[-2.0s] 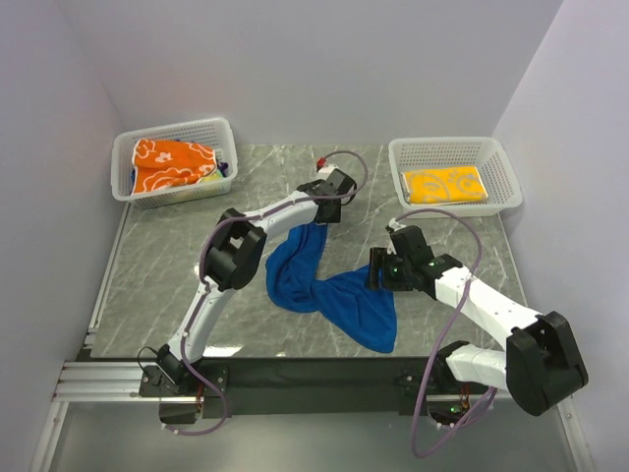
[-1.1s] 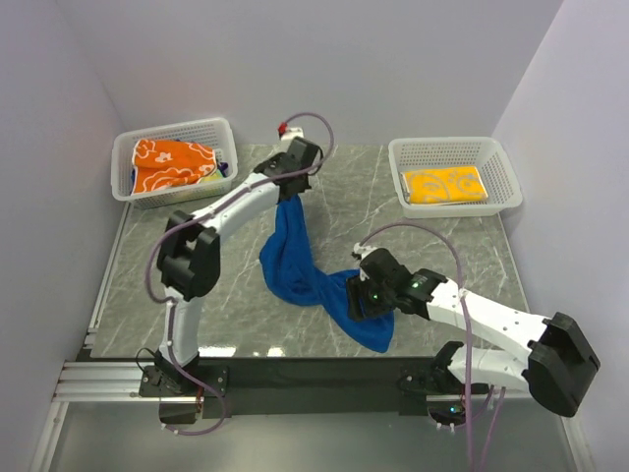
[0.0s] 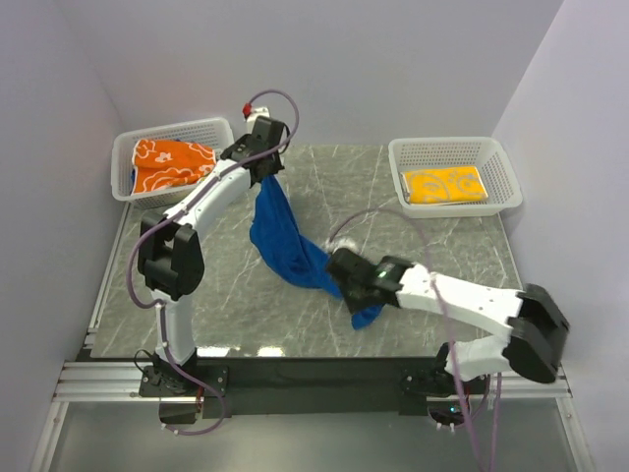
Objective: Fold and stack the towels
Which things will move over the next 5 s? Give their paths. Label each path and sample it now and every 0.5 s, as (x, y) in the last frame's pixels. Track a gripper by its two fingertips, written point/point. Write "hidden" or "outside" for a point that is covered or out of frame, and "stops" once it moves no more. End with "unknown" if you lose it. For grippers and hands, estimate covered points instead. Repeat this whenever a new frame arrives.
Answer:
blue towel: (303, 259) (348, 198) (349, 211) (331, 272) (328, 278) (329, 277) (331, 276) (317, 268) (311, 265) stops
robot's left gripper: (271, 167)/(271, 167) (284, 94)/(284, 94) (274, 158)/(274, 158) (254, 193)/(258, 192) (236, 180)/(259, 170) (282, 245)/(304, 239) (287, 245)/(307, 241) (282, 225)/(303, 221) (270, 228)/(292, 223) (283, 278)/(300, 277) (279, 293)/(295, 293)
robot's right gripper: (353, 302)/(353, 302) (417, 224)/(417, 224) (392, 250)/(392, 250) (327, 349)/(333, 344) (316, 322)/(334, 309) (365, 291)/(382, 291) (365, 305)/(383, 304) (336, 327)/(355, 323) (347, 260)/(356, 259) (338, 254)/(343, 254) (347, 257)/(352, 257)

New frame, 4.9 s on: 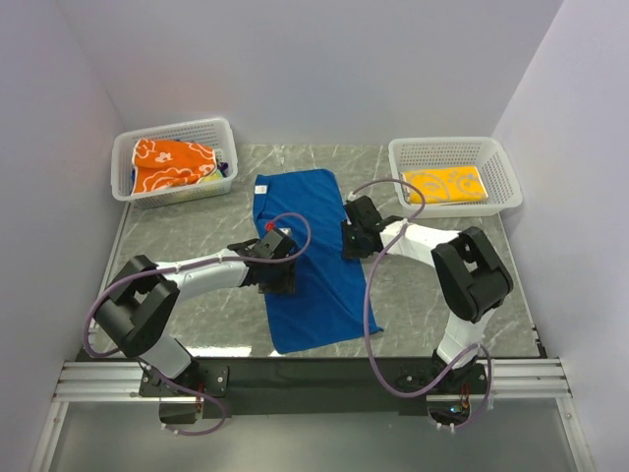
blue towel: (311, 265) (318, 267) (314, 272) (313, 272) (319, 286) stops
robot's left gripper: (279, 293)/(295, 293) (277, 298)/(294, 300) (272, 287)/(295, 288) (275, 259)/(295, 257) (278, 278)/(297, 276) (269, 236)/(289, 233) (275, 211)/(292, 210) (280, 207)/(295, 206) (278, 209)/(288, 208) (270, 210)/(281, 208) (266, 212)/(276, 211)
robot's right gripper: (344, 257)/(349, 257) (360, 257)/(366, 258) (357, 251)/(365, 250) (351, 257)/(360, 256) (362, 288)/(370, 287) (353, 233)/(362, 232) (350, 212)/(360, 211) (348, 213)/(358, 213) (350, 212)/(360, 212) (350, 206)/(359, 206) (344, 200)/(353, 199)

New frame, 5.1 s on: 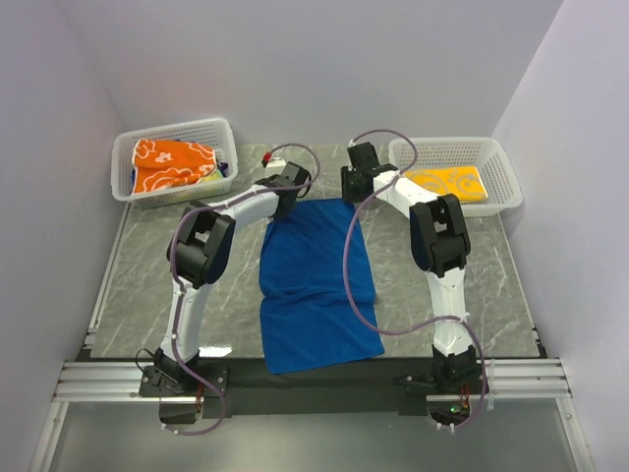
blue towel: (316, 287) (316, 286) (315, 285) (315, 286) (314, 285) (314, 285) (314, 284) (313, 283) (313, 279) (313, 239) (311, 226)
robot's left gripper: (264, 211)/(273, 210) (261, 213)/(263, 213) (257, 210)/(257, 210) (258, 210)/(258, 210) (258, 211)/(258, 211) (258, 211)/(258, 211) (256, 212)/(256, 212) (253, 212)/(253, 212) (250, 208)/(250, 208) (255, 155)/(255, 155) (257, 149)/(257, 149)
robot's right gripper: (344, 201)/(353, 201) (344, 202)/(351, 202) (347, 199)/(347, 199) (339, 219)/(349, 216) (344, 198)/(357, 199) (339, 199)/(346, 201) (336, 198)/(338, 199) (335, 195)/(337, 196) (340, 191)/(340, 191) (355, 141)/(355, 141) (359, 148)/(359, 148)

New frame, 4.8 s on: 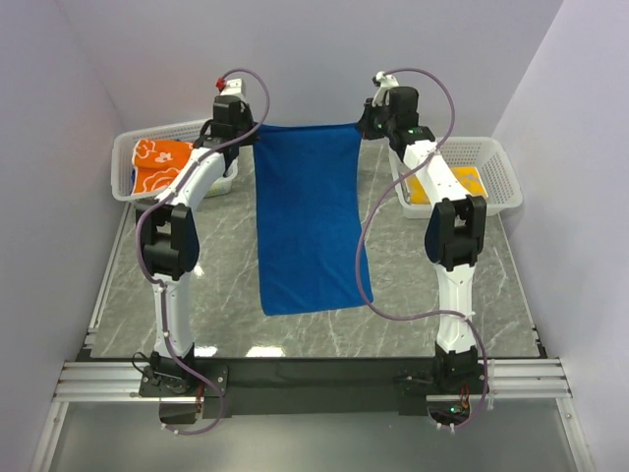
blue towel: (311, 218) (312, 234) (313, 254) (313, 259) (314, 256) (315, 247) (316, 239) (317, 217) (317, 216) (317, 221) (317, 229)
robot's left gripper: (254, 132)/(254, 132) (260, 172)/(260, 172) (257, 207)/(257, 207) (258, 246)/(258, 246) (259, 269)/(259, 269) (264, 258)/(264, 258) (265, 198)/(265, 198) (269, 145)/(269, 145) (268, 130)/(268, 130) (269, 150)/(269, 150) (268, 163)/(268, 163)
robot's right gripper: (357, 127)/(357, 127) (364, 163)/(364, 163) (368, 205)/(368, 205) (368, 231)/(368, 231) (366, 251)/(366, 251) (368, 254)/(368, 254) (372, 190)/(372, 190) (377, 139)/(377, 139) (374, 131)/(374, 131) (376, 160)/(376, 160) (381, 175)/(381, 175)

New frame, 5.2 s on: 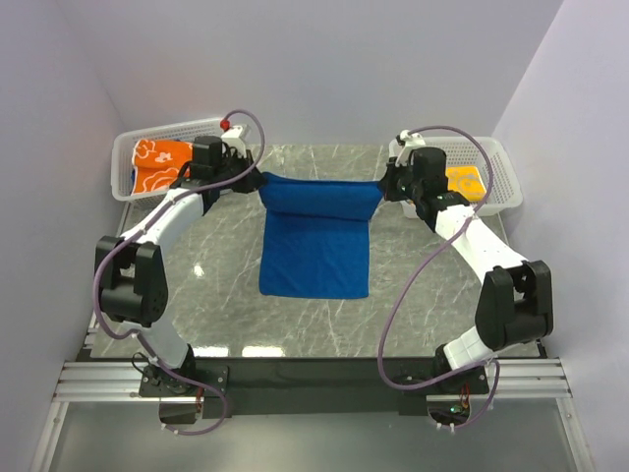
blue towel: (316, 236) (316, 244) (315, 251) (314, 253) (314, 253) (314, 254) stops
robot's left gripper: (266, 181)/(266, 181) (263, 223)/(263, 223) (260, 241)/(260, 241) (263, 262)/(263, 262) (262, 253)/(262, 253) (260, 243)/(260, 243) (262, 268)/(262, 268) (256, 277)/(268, 273) (226, 262)/(254, 253) (197, 244)/(228, 239) (192, 244)/(224, 238)
robot's right gripper: (380, 184)/(380, 184) (375, 215)/(375, 215) (372, 242)/(372, 242) (370, 258)/(370, 258) (372, 252)/(372, 252) (375, 242)/(375, 242) (373, 263)/(373, 263) (364, 272)/(374, 273) (332, 265)/(344, 258) (302, 268)/(309, 257) (293, 271)/(296, 266)

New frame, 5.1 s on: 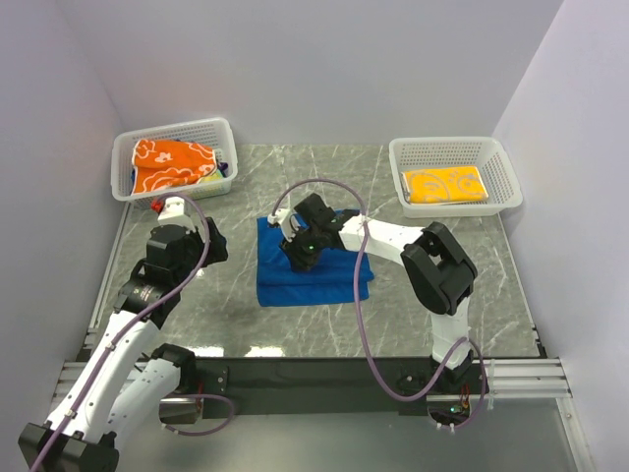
robot's left gripper: (193, 244)/(224, 238) (193, 244)/(224, 239) (193, 244)/(224, 239) (195, 245)/(226, 240) (233, 259)/(257, 252) (248, 287)/(268, 281) (250, 300)/(266, 294) (254, 303)/(266, 298) (257, 306)/(264, 304) (259, 301)/(262, 300) (258, 301)/(267, 298)
robot's right gripper: (292, 271)/(295, 266) (291, 272)/(291, 272) (287, 292)/(287, 292) (292, 308)/(296, 300) (349, 280)/(358, 278) (363, 287)/(371, 288) stops

